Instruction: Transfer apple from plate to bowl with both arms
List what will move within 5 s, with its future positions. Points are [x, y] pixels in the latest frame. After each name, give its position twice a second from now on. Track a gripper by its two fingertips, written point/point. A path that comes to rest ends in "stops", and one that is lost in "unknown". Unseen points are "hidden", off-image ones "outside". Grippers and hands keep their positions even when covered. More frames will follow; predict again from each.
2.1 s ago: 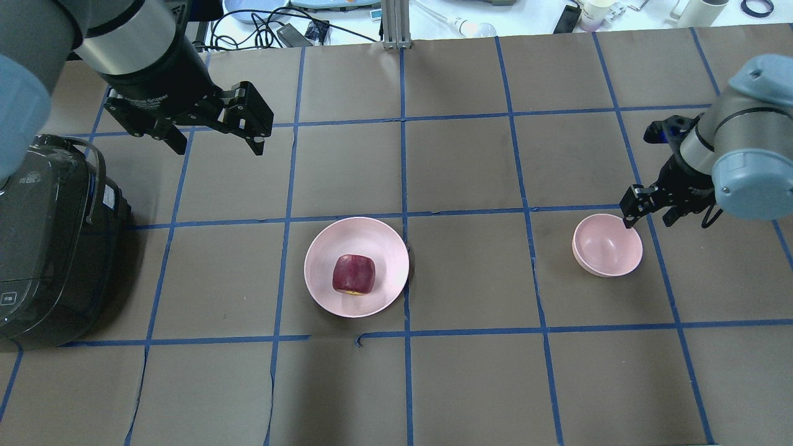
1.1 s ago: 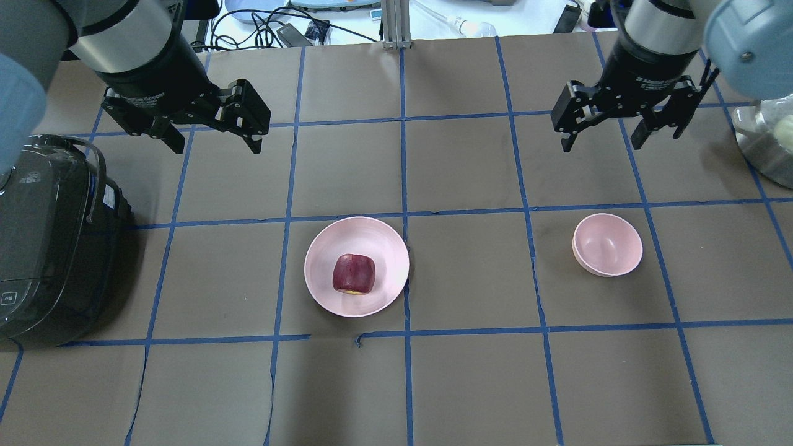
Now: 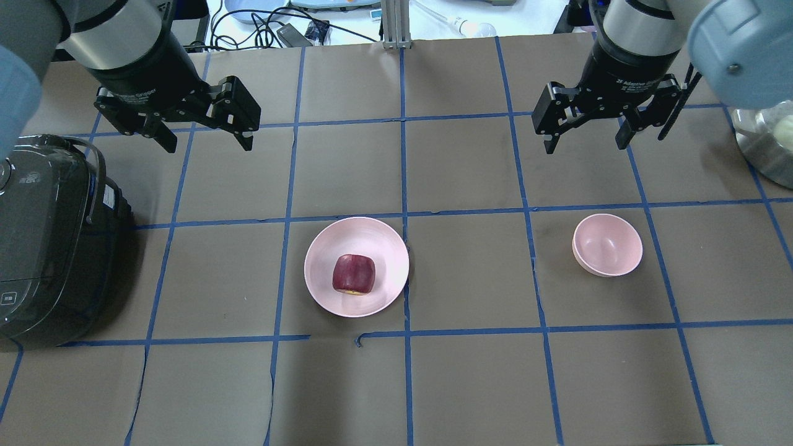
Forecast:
red apple: [354, 274] [354, 274] [354, 274] [354, 274] [354, 274] [354, 274] [354, 274] [354, 269] [354, 261] [367, 248] [386, 232]
small pink bowl: [607, 244] [607, 244] [607, 244] [607, 244] [607, 244] [607, 244] [606, 247] [574, 243] [520, 233] [493, 234] [481, 241]
robot's left gripper: [178, 147]/[247, 144] [174, 149]/[243, 145] [170, 142]/[240, 140] [191, 154]/[256, 152] [274, 185]/[331, 182] [314, 239]/[364, 238] [327, 265]/[374, 265] [329, 277]/[375, 277] [335, 272]/[374, 272] [335, 232]/[375, 230] [346, 211]/[388, 200]
robot's right gripper: [550, 149]/[616, 145] [551, 149]/[617, 146] [584, 149]/[647, 147] [642, 174]/[696, 172] [619, 221]/[666, 219] [604, 245]/[647, 243] [614, 253]/[633, 252] [629, 252]/[632, 252] [557, 239]/[560, 239] [495, 251]/[498, 252] [485, 243]/[506, 246]

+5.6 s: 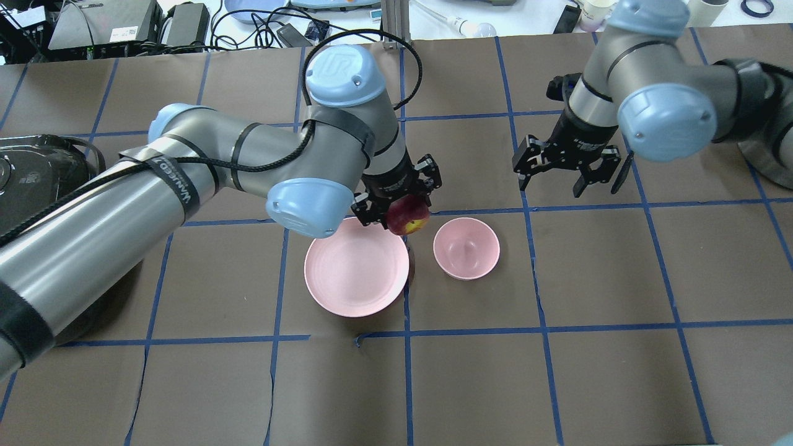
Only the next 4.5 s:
red apple: [408, 214] [446, 234] [472, 248] stops
robot's left gripper: [388, 224]/[426, 203] [447, 245]/[481, 222] [452, 256]/[485, 235] [446, 252]/[487, 229] [411, 222]/[458, 202] [317, 155]/[377, 145] [222, 138]/[289, 134] [202, 147]/[271, 143] stops
robot's right gripper: [524, 186]/[574, 193] [565, 174]/[620, 178] [585, 175]/[641, 175] [590, 169]/[646, 169] [597, 152]/[656, 151] [584, 135]/[647, 132] [555, 132]/[619, 132] stops

